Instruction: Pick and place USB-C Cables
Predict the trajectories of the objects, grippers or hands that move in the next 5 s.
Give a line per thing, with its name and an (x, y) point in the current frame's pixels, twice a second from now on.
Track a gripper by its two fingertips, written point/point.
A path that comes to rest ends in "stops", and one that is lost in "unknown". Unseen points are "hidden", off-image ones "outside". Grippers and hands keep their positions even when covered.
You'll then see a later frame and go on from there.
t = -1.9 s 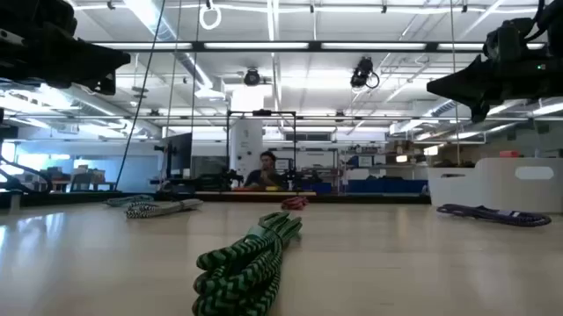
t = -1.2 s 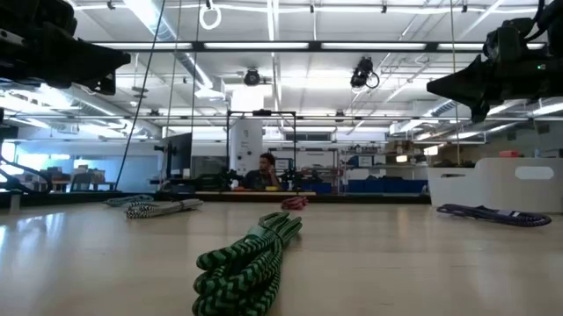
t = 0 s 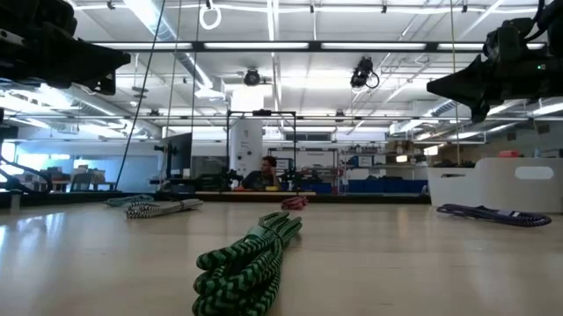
purple braided cable bundle: (494, 215) (494, 215) (494, 215) (494, 215) (494, 215) (488, 196) (481, 172) (477, 158) hidden hidden hidden
robot's left gripper: (125, 60)/(122, 58) (125, 57)/(122, 55) (126, 47)/(123, 45) (126, 46)/(123, 44) (126, 40)/(123, 38) (126, 40)/(123, 38) (133, 44)/(132, 43) stops
robot's right gripper: (427, 89)/(427, 89) (439, 23)/(439, 24) (408, 83)/(408, 84) (451, 150)/(467, 160) (464, 216)/(486, 214) (469, 217)/(470, 217) (427, 120)/(428, 120) (473, 169)/(474, 169) (479, 193)/(480, 193) (480, 203)/(487, 202) (440, 129)/(450, 129)

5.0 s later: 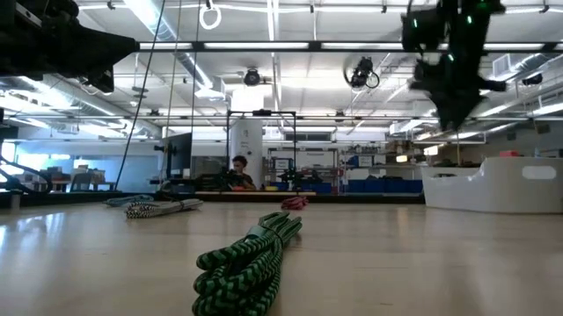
black-and-white braided cable bundle: (164, 208) (164, 208) (164, 208) (164, 208) (178, 202) (199, 176) (285, 123) (395, 81) (468, 121) (491, 156) (499, 180)
robot's right gripper: (440, 129)/(450, 129) (262, 46)/(265, 57) (182, 115)/(173, 126) (161, 199)/(147, 197) (172, 218)/(169, 217) (177, 165)/(177, 166) (261, 112)/(262, 112) (377, 80)/(378, 80) (449, 127)/(451, 127) (476, 169)/(478, 169) (479, 191)/(482, 190)

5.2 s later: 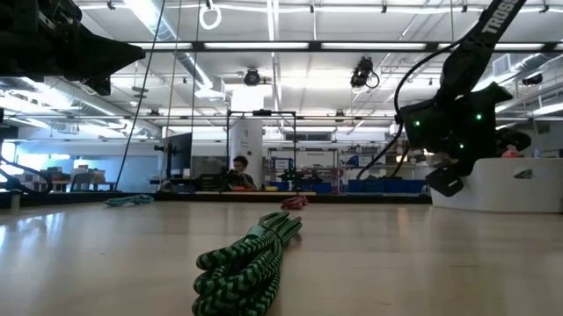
red braided cable bundle: hidden hidden hidden hidden hidden hidden hidden hidden (148, 100) (316, 60) (431, 61)
robot's left gripper: (143, 54)/(142, 53) (143, 54)/(142, 53) (143, 53)/(142, 52) (145, 47)/(144, 47) (68, 107)/(68, 106) outside outside outside (167, 98)/(167, 97) (324, 56)/(324, 55) (450, 61)/(451, 60)
robot's right gripper: (480, 196)/(484, 193) (479, 170)/(493, 160) (407, 124)/(420, 122) (331, 86)/(333, 100) (323, 112)/(323, 123) (331, 137)/(329, 146) (335, 133)/(333, 142) (337, 132)/(335, 141) (357, 58)/(350, 75) (424, 17)/(411, 39) (458, 16)/(442, 38)

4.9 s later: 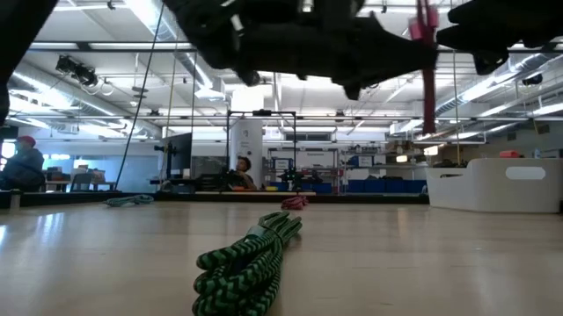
red braided cable bundle: (428, 61) (446, 60) (444, 56) (444, 28) (450, 11) (450, 5) (452, 9) (430, 37) (452, 115) (455, 157) hidden
robot's left gripper: (438, 58)/(438, 57) (455, 58)/(456, 56) (452, 66)/(455, 62) (273, 181)/(277, 187) (193, 147)/(202, 147) (195, 133)/(205, 134) (199, 132)/(209, 132) (200, 131)/(211, 131) (208, 126)/(219, 125) (210, 132)/(220, 129) (211, 130)/(220, 125)
robot's right gripper: (448, 21)/(435, 40) (454, 23)/(437, 47) (432, 44)/(428, 49) (447, 6)/(447, 7) (450, 8)/(451, 8) (449, 1)/(450, 2) (447, 6)/(448, 6) (427, 21)/(427, 22) (443, 111)/(444, 111) (454, 158)/(455, 158) (457, 182)/(458, 182)

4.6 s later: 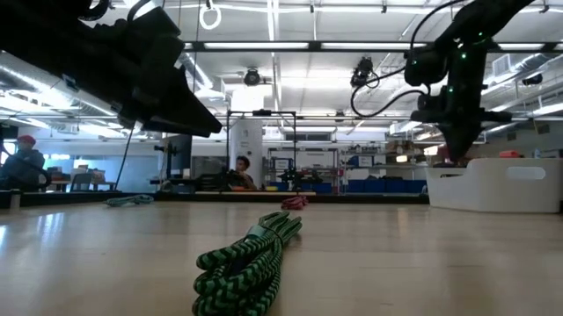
green braided cable bundle: (248, 266) (248, 266) (248, 266) (248, 266) (248, 266) (248, 266) (248, 266) (288, 236) (388, 162) (466, 121) (487, 138)
robot's left gripper: (210, 132)/(220, 128) (212, 129)/(221, 124) (214, 125)/(224, 120) (214, 124)/(224, 119) (199, 87)/(209, 80) (197, 82)/(205, 73) (194, 88)/(201, 78) (193, 90)/(200, 81) stops
robot's right gripper: (454, 161)/(456, 161) (452, 189)/(453, 189) (451, 196)/(462, 195) (416, 114)/(428, 122) (410, 96)/(409, 111) (323, 84)/(291, 106) (316, 240)/(234, 231) (278, 259)/(268, 258) (410, 197)/(408, 197) (442, 109)/(443, 110) (490, 134)/(492, 134)

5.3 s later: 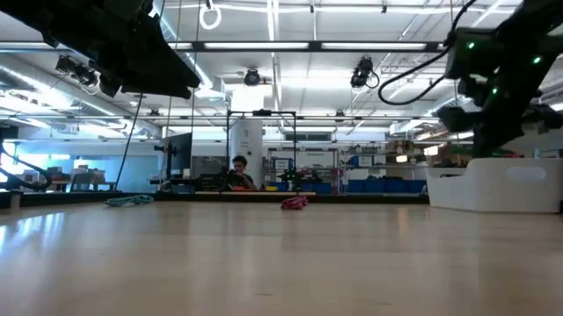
green braided cable bundle: (482, 154) (481, 167) (479, 177) hidden hidden hidden hidden hidden hidden hidden hidden
blue braided cable bundle: hidden hidden hidden hidden hidden hidden hidden (547, 131) (460, 89) (453, 154) (455, 176)
robot's right gripper: (478, 155)/(480, 155) (471, 182)/(475, 182) (462, 176)/(475, 176) (433, 124)/(440, 128) (512, 97)/(508, 103) outside outside outside (446, 80)/(448, 80) (450, 161)/(451, 161) (455, 185)/(458, 185)

